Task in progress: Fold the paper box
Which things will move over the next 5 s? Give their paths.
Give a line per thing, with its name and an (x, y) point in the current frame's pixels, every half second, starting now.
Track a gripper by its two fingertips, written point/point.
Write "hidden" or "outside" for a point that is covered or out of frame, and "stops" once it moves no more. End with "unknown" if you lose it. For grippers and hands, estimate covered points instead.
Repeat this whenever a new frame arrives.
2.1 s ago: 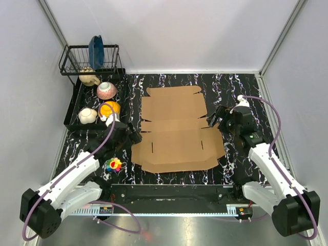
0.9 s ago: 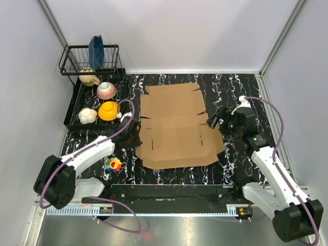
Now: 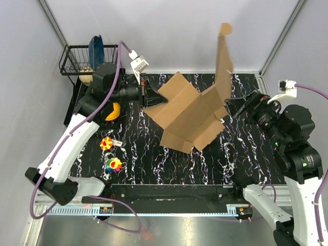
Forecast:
brown cardboard box blank: (192, 110) (210, 130) (215, 157) (215, 158) (214, 156) (201, 148) (181, 134) (178, 121) (182, 100) (193, 108) (193, 120)
robot's left gripper: (168, 99)/(168, 99) (172, 89)/(173, 89) (152, 97)/(163, 94) (152, 153)/(164, 148) (171, 156)/(174, 155) (161, 101)/(161, 101) (151, 107)/(151, 107) (161, 88)/(161, 88) (167, 65)/(167, 65) (157, 101)/(157, 101) (171, 88)/(171, 88)
robot's right gripper: (226, 99)/(242, 102) (225, 106)/(241, 109) (222, 110)/(239, 113) (216, 115)/(232, 119) (216, 117)/(231, 121) (226, 105)/(243, 108) (253, 93)/(273, 97) (254, 97)/(274, 104) (252, 94)/(274, 101) (259, 92)/(281, 99) (264, 96)/(287, 103)

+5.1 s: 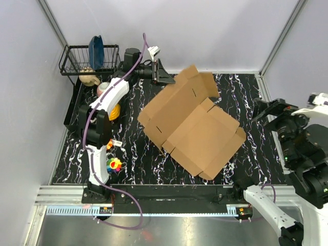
brown cardboard box blank: (191, 123) (192, 126) (193, 129) (194, 129) (194, 121) (193, 115) (186, 136) (182, 147) stops
robot's left gripper: (173, 83)/(174, 81) (148, 84)/(159, 79) (137, 128)/(149, 116) (143, 135)/(150, 128) (151, 115)/(151, 115) (161, 91)/(161, 91) (151, 103)/(154, 102) (133, 94)/(148, 92) (140, 116)/(154, 113) (144, 95)/(159, 90) (150, 95)/(161, 91)
robot's right gripper: (256, 98)/(278, 104) (239, 100)/(259, 105) (225, 104)/(243, 108) (226, 104)/(245, 108) (229, 105)/(248, 109) (236, 103)/(255, 107) (231, 107)/(250, 110) (212, 112)/(227, 115) (186, 123)/(196, 125) (180, 129)/(189, 132) (178, 128)/(187, 131)

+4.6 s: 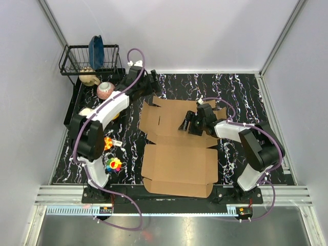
brown cardboard box blank: (182, 146) (180, 146) (179, 146) (179, 146) (179, 146) (180, 148) (183, 154) (186, 153) (189, 155) (191, 159) (192, 159)
robot's left gripper: (147, 92)/(161, 87) (149, 97)/(159, 94) (148, 99)/(154, 97) (152, 99)/(153, 99) (160, 99)/(160, 99) (162, 100)/(162, 100) (155, 109)/(155, 109) (158, 103)/(158, 103) (162, 113)/(162, 113) (163, 115)/(163, 115) (162, 116)/(162, 116)
robot's right gripper: (179, 129)/(188, 132) (178, 128)/(186, 131) (177, 128)/(186, 131) (177, 128)/(186, 131) (177, 128)/(185, 131) (178, 129)/(190, 133) (186, 112)/(200, 114) (186, 105)/(200, 107) (181, 100)/(195, 96) (177, 111)/(186, 103) (173, 113)/(179, 106)

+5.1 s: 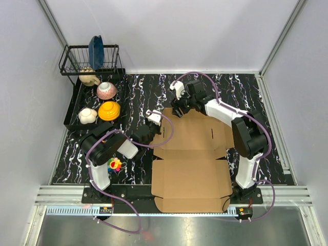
brown cardboard box blank: (192, 159) (193, 160) (172, 161) (165, 163) (172, 156) (175, 157) (175, 160) (176, 165) (176, 166) stops
robot's left gripper: (162, 117)/(162, 117) (163, 117)/(163, 117) (162, 117)/(163, 118) (148, 100)/(160, 103) (143, 103)/(147, 103) (134, 113)/(145, 109) (140, 134)/(152, 131) (149, 137)/(155, 136) (164, 140)/(164, 140) (155, 138)/(167, 141) (134, 122)/(146, 119)
robot's right gripper: (173, 113)/(178, 106) (172, 114)/(177, 108) (174, 114)/(174, 114) (180, 121)/(180, 121) (187, 110)/(187, 110) (186, 110)/(186, 110) (186, 114)/(186, 114) (184, 116)/(184, 116) (184, 116)/(184, 116) (184, 118)/(184, 118) (182, 120)/(182, 120)

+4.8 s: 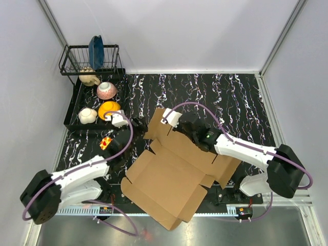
brown cardboard box blank: (176, 168) (176, 169) (178, 160) (180, 152) (181, 153) (181, 154) (181, 157) (181, 158) (184, 158) stops
robot's left gripper: (132, 121)/(144, 117) (141, 121)/(153, 120) (150, 112)/(153, 111) (145, 114)/(155, 113) (148, 110)/(157, 109) (155, 115)/(155, 115) (157, 119)/(157, 119) (162, 125)/(162, 125) (164, 130)/(164, 130) (165, 131)/(165, 131) (172, 133)/(173, 133)
robot's right gripper: (183, 119)/(183, 119) (182, 120)/(182, 120) (182, 113)/(182, 113) (181, 110)/(181, 110) (180, 112)/(180, 112) (179, 113)/(179, 113) (180, 114)/(180, 114) (182, 115)/(182, 115) (182, 119)/(182, 119) (182, 119)/(182, 119) (184, 119)/(184, 119)

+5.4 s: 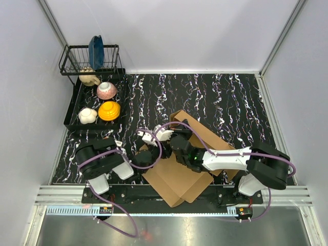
robot's left gripper: (167, 141)/(174, 143) (153, 140)/(162, 142) (154, 129)/(165, 131) (162, 129)/(173, 133) (169, 124)/(179, 128) (175, 119)/(180, 122) (178, 121)/(178, 121) (173, 120)/(173, 120) (177, 120)/(177, 120) (173, 122)/(173, 122) (169, 126)/(169, 126)
robot's right gripper: (185, 120)/(185, 120) (185, 120)/(185, 120) (185, 120)/(185, 120) (185, 120)/(185, 120) (185, 120)/(185, 120) (185, 120)/(185, 120) (183, 121)/(184, 119) (179, 129)/(186, 117) (183, 133)/(192, 120) (185, 135)/(193, 121) (185, 126)/(195, 113)

